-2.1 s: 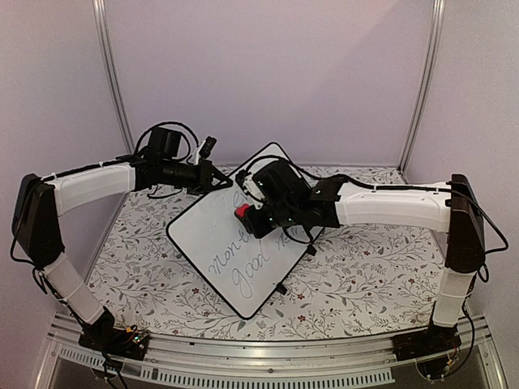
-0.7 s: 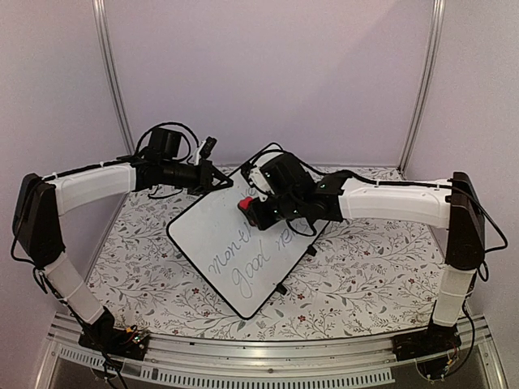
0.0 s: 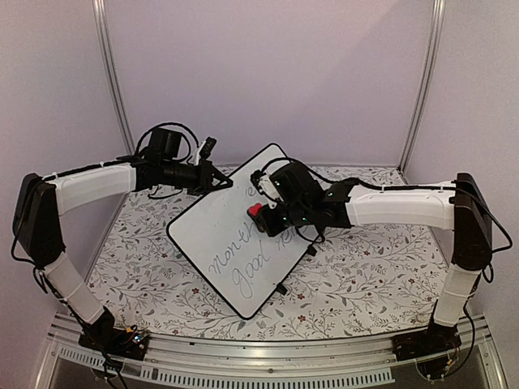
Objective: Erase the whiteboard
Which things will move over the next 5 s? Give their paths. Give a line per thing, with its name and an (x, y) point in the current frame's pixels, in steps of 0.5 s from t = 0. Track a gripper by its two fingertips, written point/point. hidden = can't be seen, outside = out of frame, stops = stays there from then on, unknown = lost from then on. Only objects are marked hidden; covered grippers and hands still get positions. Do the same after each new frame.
red and black eraser: (259, 217) (251, 204) (250, 199) (260, 209) (259, 203) (261, 203) (256, 197) (262, 206) (261, 200) (263, 198) (271, 207)
robot's right gripper: (257, 220)/(264, 216) (248, 206)/(255, 203) (246, 201)/(253, 197) (260, 216)/(267, 213) (254, 196)/(261, 193) (265, 213)/(272, 210) (250, 195)/(257, 191) (259, 208)/(266, 205) (256, 198)/(263, 195) (263, 203)/(270, 201) (268, 206)/(275, 203)

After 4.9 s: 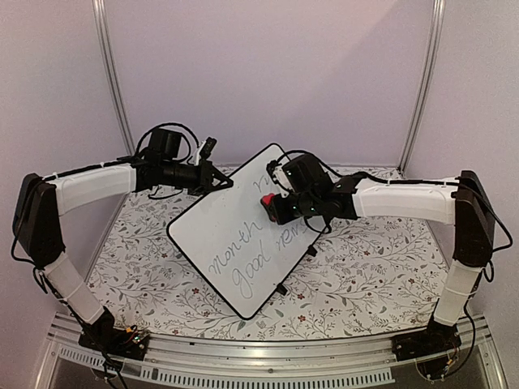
red and black eraser: (272, 207) (270, 201) (269, 196) (266, 191) (268, 192) (268, 188) (270, 191) stops
robot's right gripper: (269, 208)/(276, 205) (258, 191)/(265, 189) (270, 203)/(277, 200) (260, 189)/(267, 187) (268, 200)/(275, 197) (267, 193)/(275, 190) (265, 191)/(272, 189) (271, 198)/(278, 195) (266, 189)/(273, 186) (269, 193)/(276, 190) (269, 187)/(276, 184)

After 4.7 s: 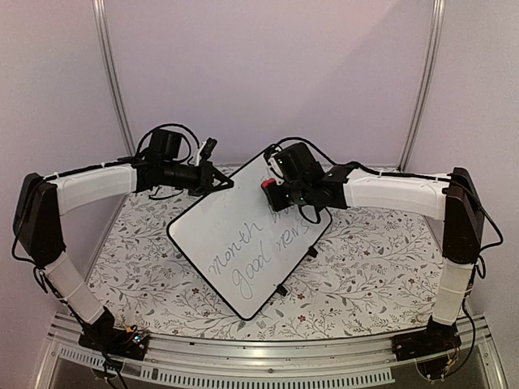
red and black eraser: (272, 192) (272, 189) (272, 186) (272, 188) (270, 186) (272, 187) (273, 183) (276, 185) (280, 178) (282, 166) (278, 173)
robot's right gripper: (269, 193)/(276, 191) (268, 176)/(275, 174) (269, 187)/(277, 184) (274, 195)/(281, 193) (266, 188)/(273, 185) (270, 189)/(277, 186) (271, 184)/(279, 181) (272, 185)/(279, 182) (278, 186)/(286, 184) (279, 165)/(286, 163) (276, 175)/(283, 172)

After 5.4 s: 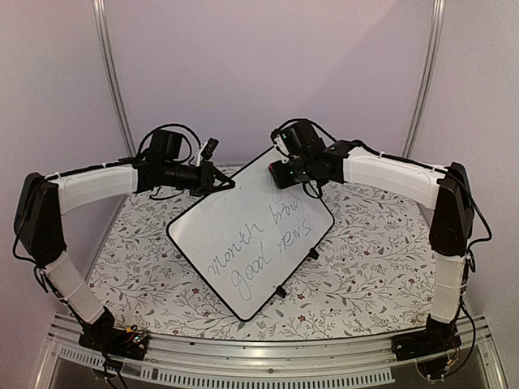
red and black eraser: (278, 173) (278, 177) (278, 182) (278, 187) (280, 192) (276, 182) (280, 180) (286, 190) (287, 195) stops
robot's right gripper: (276, 175)/(283, 173) (276, 180)/(283, 178) (276, 185)/(283, 183) (274, 191)/(281, 188) (276, 195)/(283, 193) (273, 183)/(280, 181) (278, 181)/(285, 178) (283, 192)/(289, 190) (285, 198)/(292, 195) stops

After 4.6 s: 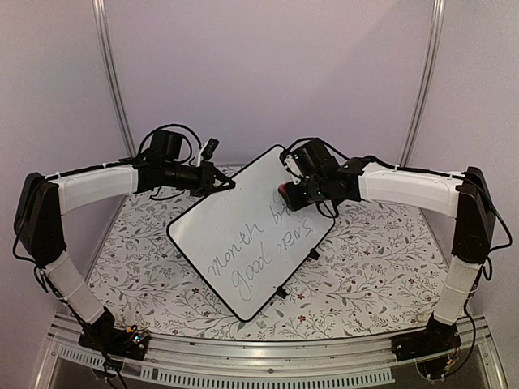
red and black eraser: (289, 195) (289, 194) (289, 193) (289, 191) (292, 185) (295, 178) (287, 184) (282, 189) (289, 198) (283, 186) (280, 188)
robot's right gripper: (286, 197)/(293, 194) (287, 195)/(294, 193) (287, 195)/(293, 192) (286, 194)/(293, 191) (289, 187)/(296, 184) (292, 178)/(299, 176) (282, 189)/(289, 187) (278, 188)/(285, 186) (286, 200)/(292, 198) (282, 190)/(289, 188) (271, 184)/(278, 182)

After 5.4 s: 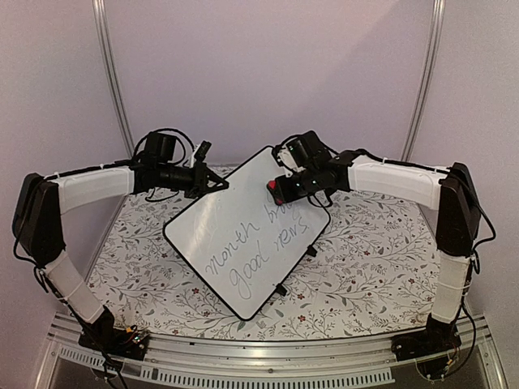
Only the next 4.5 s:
red and black eraser: (278, 191) (276, 194) (275, 181) (277, 190) (280, 199) (283, 205) (282, 206) (276, 200) (280, 204) (276, 192)
robot's right gripper: (273, 195)/(280, 193) (272, 202)/(279, 200) (273, 183)/(279, 181) (272, 192)/(278, 189) (276, 203)/(282, 201) (281, 213)/(286, 210) (275, 207)/(281, 205) (271, 202)/(277, 200) (276, 209)/(282, 207) (269, 187)/(275, 185)

